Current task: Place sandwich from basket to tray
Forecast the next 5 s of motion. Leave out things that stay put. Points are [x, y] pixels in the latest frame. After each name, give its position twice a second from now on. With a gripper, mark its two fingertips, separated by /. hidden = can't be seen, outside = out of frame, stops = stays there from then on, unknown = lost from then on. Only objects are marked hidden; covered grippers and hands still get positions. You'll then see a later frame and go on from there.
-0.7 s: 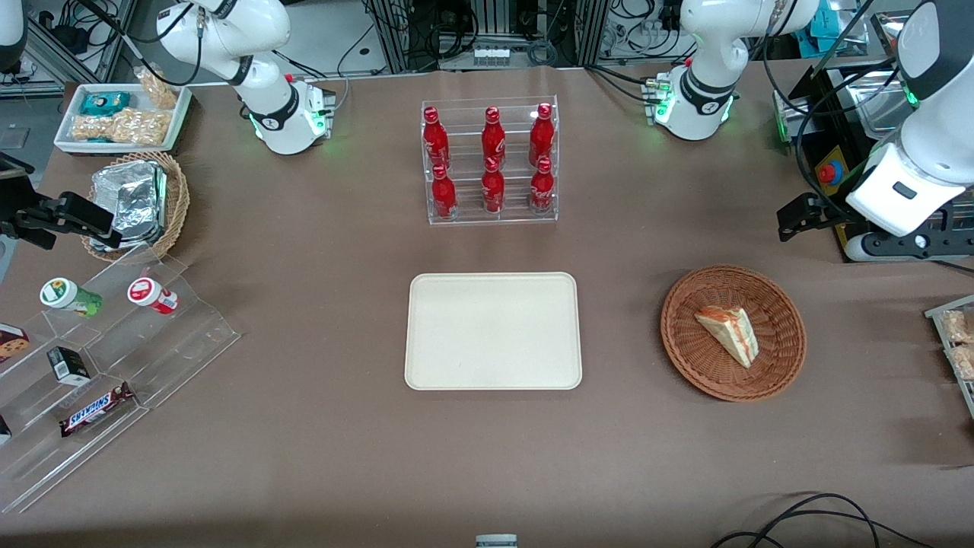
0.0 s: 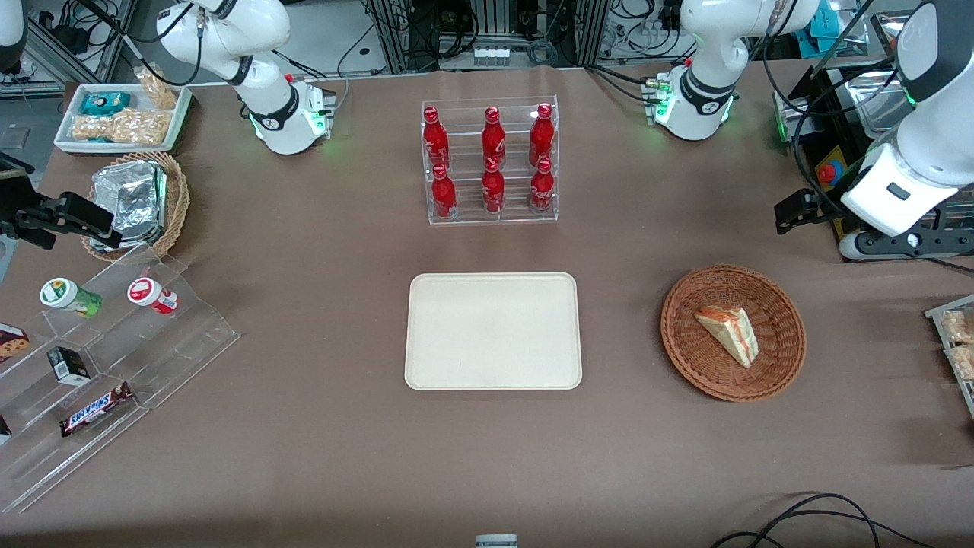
triangular sandwich: [730, 333] [730, 333] [730, 333] [730, 333] [730, 328] [730, 320] [641, 331] [547, 341] [502, 338] stops
gripper: [781, 229]/[841, 227] [756, 259]/[809, 256] [733, 304]/[776, 292] [728, 336]/[751, 304] [721, 324]/[735, 304] [728, 309]/[735, 301] [643, 314]/[649, 312] [542, 320]/[548, 319] [503, 318]/[509, 317] [496, 322]/[507, 320] [491, 315]/[533, 306]

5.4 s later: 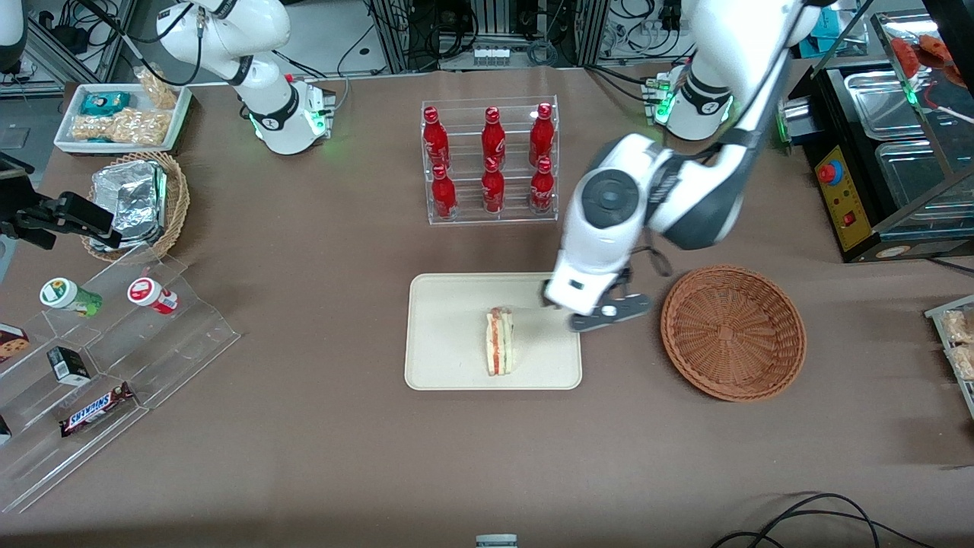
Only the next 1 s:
gripper: [561, 305]/[606, 291] [651, 305]/[696, 288] [711, 275]/[762, 262]

